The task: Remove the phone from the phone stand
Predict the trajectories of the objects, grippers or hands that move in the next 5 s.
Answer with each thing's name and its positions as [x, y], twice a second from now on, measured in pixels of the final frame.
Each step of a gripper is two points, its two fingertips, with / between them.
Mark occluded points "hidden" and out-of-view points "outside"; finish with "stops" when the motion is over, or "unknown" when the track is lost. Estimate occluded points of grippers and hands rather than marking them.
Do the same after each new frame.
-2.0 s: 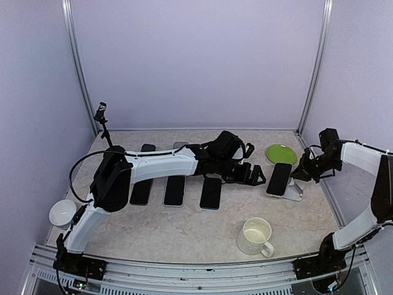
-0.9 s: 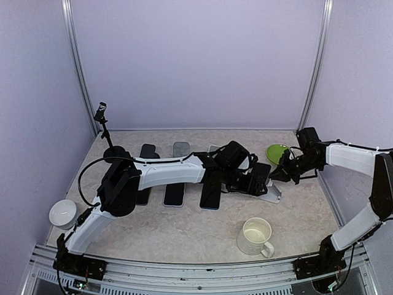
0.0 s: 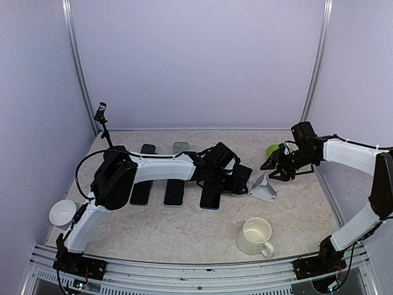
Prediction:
black phone with light rim: [240, 179] [234, 185] [233, 185] [233, 186] [234, 186] [236, 187] [235, 169] [234, 146] [224, 138] [211, 134] [206, 134]
white folding phone stand: [262, 187] [262, 187] [262, 187] [262, 187] [262, 187] [262, 187] [262, 187] [262, 187] [257, 177] [248, 160] [247, 157]
robot's left gripper: [232, 191]/[247, 192] [240, 162]/[250, 162] [225, 175]/[246, 179] [220, 185]/[240, 195] [223, 185]/[242, 198] [225, 187]/[240, 196] [220, 174]/[237, 182] [219, 149]/[238, 155] [213, 145]/[233, 149] [199, 139]/[218, 141] [196, 139]/[215, 140]
robot's right gripper: [261, 168]/[269, 176] [263, 168]/[271, 175] [260, 171]/[270, 177] [260, 171]/[270, 177] [260, 171]/[270, 178] [261, 172]/[270, 178] [262, 173]/[271, 178] [257, 174]/[265, 178] [261, 172]/[261, 172] [249, 151]/[249, 151] [251, 153]/[251, 153]

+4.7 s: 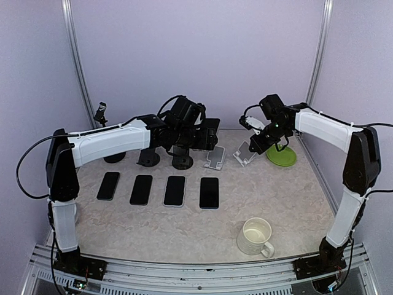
black phone with light rim: [208, 133] [205, 134] [202, 136] [208, 149] [232, 174] [237, 191] [245, 192] [252, 194] stops
white folding phone stand: [245, 154] [248, 160] stops
robot's left gripper: [197, 139]/[216, 141] [194, 139]/[213, 139] [192, 143]/[210, 143] [198, 155]/[217, 157] [220, 179]/[239, 182] [228, 196]/[247, 197] [238, 198]/[256, 196] [243, 196]/[265, 192] [233, 182]/[257, 179] [222, 155]/[246, 149] [209, 146]/[235, 140]
robot's right gripper: [250, 150]/[251, 150] [252, 159]/[252, 159] [251, 159]/[255, 149] [252, 146]/[266, 129] [261, 139]/[281, 134] [264, 169]/[281, 172] [263, 173]/[280, 179] [262, 177]/[279, 183] [261, 174]/[275, 180] [257, 162]/[270, 167] [265, 158]/[269, 160]

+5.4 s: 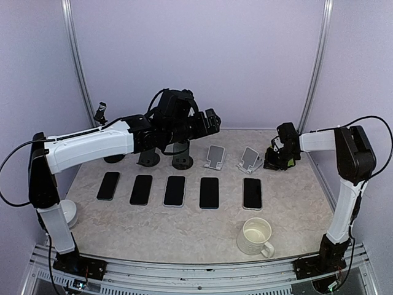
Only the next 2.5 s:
robot's left gripper: [195, 129]/[220, 121] [180, 124]/[203, 115] [171, 124]/[194, 117] [165, 124]/[188, 118] [150, 129]/[173, 125] [132, 158]/[156, 153]
robot's right gripper: [265, 167]/[265, 167] [260, 161]/[260, 161] [253, 152]/[253, 152] [256, 129]/[267, 131] [266, 115]/[283, 117] [270, 157]/[285, 158]

